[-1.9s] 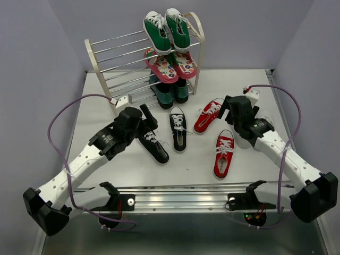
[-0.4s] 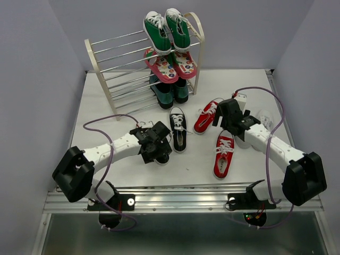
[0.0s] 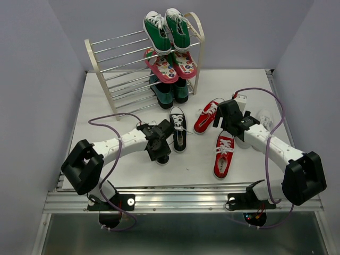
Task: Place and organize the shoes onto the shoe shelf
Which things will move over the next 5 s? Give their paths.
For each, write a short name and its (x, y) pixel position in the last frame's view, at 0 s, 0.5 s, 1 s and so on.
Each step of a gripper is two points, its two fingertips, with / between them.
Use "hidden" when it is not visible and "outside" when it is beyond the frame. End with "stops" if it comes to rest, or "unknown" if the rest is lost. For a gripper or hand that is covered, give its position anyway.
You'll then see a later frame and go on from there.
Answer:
black sneaker: (152, 146) (151, 146) (144, 143) (141, 126) (138, 114) (135, 105) (131, 100) (128, 95) (129, 93) (131, 91) (131, 90)
robot's left gripper: (159, 159)/(167, 155) (161, 158)/(161, 158) (152, 156)/(152, 156) (151, 138)/(151, 138) (145, 127)/(145, 127) (141, 120)/(141, 120) (138, 114)/(138, 114) (135, 111)/(135, 111) (136, 109)/(136, 109) stops

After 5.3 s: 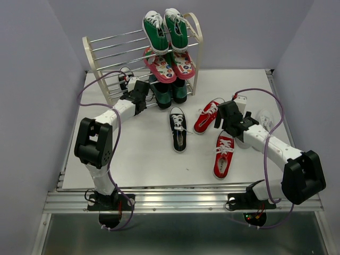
black sneaker: (178, 130) (178, 130) (178, 130) (178, 130) (178, 130) (178, 130) (176, 133) (158, 125) (149, 111) (151, 98) (146, 97)
robot's left gripper: (135, 108)/(135, 108) (128, 108)/(139, 105) (129, 109)/(141, 106) (162, 132)/(179, 131) (172, 146)/(188, 146) (176, 142)/(186, 142) (175, 144)/(175, 144) (155, 143)/(155, 143) (150, 122)/(150, 122) (152, 115)/(152, 115) (146, 114)/(146, 114)

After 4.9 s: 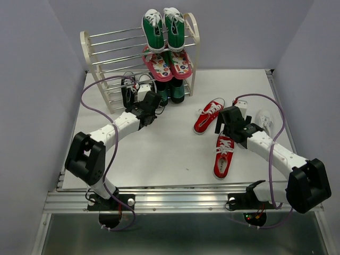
black sneaker: (148, 96) (141, 99) (137, 102) (138, 100) (140, 97) (142, 93) (142, 88) (142, 88) (142, 90) stops
robot's left gripper: (146, 114)/(146, 114) (141, 112)/(141, 112) (138, 116)/(138, 116) (139, 113)/(139, 113) (140, 109)/(140, 109) (141, 104)/(141, 104) (141, 95)/(141, 95) (142, 96)/(142, 96) (137, 97)/(149, 93) (152, 110)/(170, 108) (177, 116)/(194, 121)
robot's right gripper: (220, 128)/(239, 131) (219, 127)/(238, 130) (205, 102)/(223, 103) (195, 86)/(212, 84) (195, 65)/(212, 64) (191, 55)/(203, 54) (191, 58)/(194, 57) (190, 59)/(194, 58) (189, 66)/(198, 64) (201, 69)/(219, 71) (217, 100)/(235, 105)

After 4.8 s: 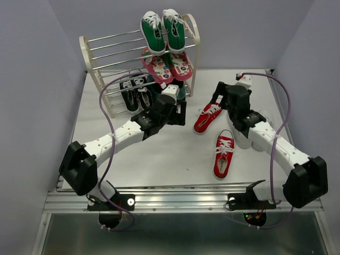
red sneaker: (208, 116) (208, 116) (208, 116) (207, 115) (182, 109) (146, 101) (124, 91) (117, 77) (112, 70) (111, 73) (111, 75)
robot's left gripper: (168, 114)/(185, 117) (184, 118)/(199, 126) (196, 116)/(208, 125) (203, 121)/(203, 121) (186, 118)/(186, 118) (148, 114)/(148, 114) (137, 100)/(137, 100) (124, 83)/(124, 83) (118, 80)/(118, 80) (106, 74)/(125, 74) (158, 89)/(178, 92)
robot's right gripper: (214, 94)/(232, 98) (218, 101)/(236, 106) (219, 102)/(238, 107) (221, 102)/(240, 107) (223, 103)/(242, 108) (223, 103)/(242, 108) (224, 104)/(243, 109) (225, 105)/(244, 109) (227, 104)/(246, 109) (228, 104)/(247, 108) (231, 105)/(250, 111)

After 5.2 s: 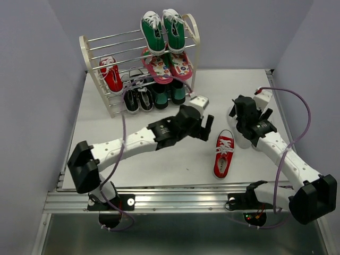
red sneaker: (224, 154) (224, 154) (224, 154) (221, 151) (201, 135) (163, 112) (148, 98) (139, 86) (132, 74) (129, 68) (131, 68)
robot's left gripper: (192, 123)/(210, 130) (214, 148)/(230, 158) (215, 161)/(229, 172) (214, 162)/(214, 162) (188, 133)/(188, 133) (158, 121)/(158, 121) (143, 109)/(143, 109) (136, 95)/(136, 95) (130, 83)/(130, 83) stops
robot's right gripper: (239, 110)/(257, 118) (247, 112)/(264, 122) (247, 113)/(264, 123) (247, 112)/(263, 122) (247, 110)/(264, 120) stops

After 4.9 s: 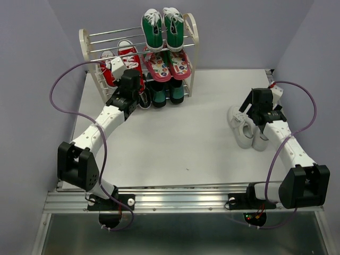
white sneaker: (240, 127) (240, 127) (240, 127) (240, 127) (240, 127) (240, 127) (240, 127) (226, 129) (186, 138) (181, 140) (181, 140)
robot's left gripper: (130, 81)/(130, 81) (128, 82)/(128, 82) (126, 77)/(126, 77) (124, 68)/(124, 68) (122, 74)/(135, 63) (122, 71)/(138, 61) (126, 78)/(142, 70) (126, 82)/(142, 73) (144, 105)/(160, 99) (160, 139)/(176, 137) (176, 153)/(193, 154)
robot's right gripper: (247, 108)/(264, 118) (247, 109)/(264, 118) (246, 108)/(263, 117) (247, 107)/(264, 117) (245, 111)/(261, 120) (237, 117)/(254, 123) (234, 119)/(251, 124) (233, 123)/(234, 124) (184, 130)/(189, 133) (187, 115)/(203, 123) (214, 118)/(230, 126)

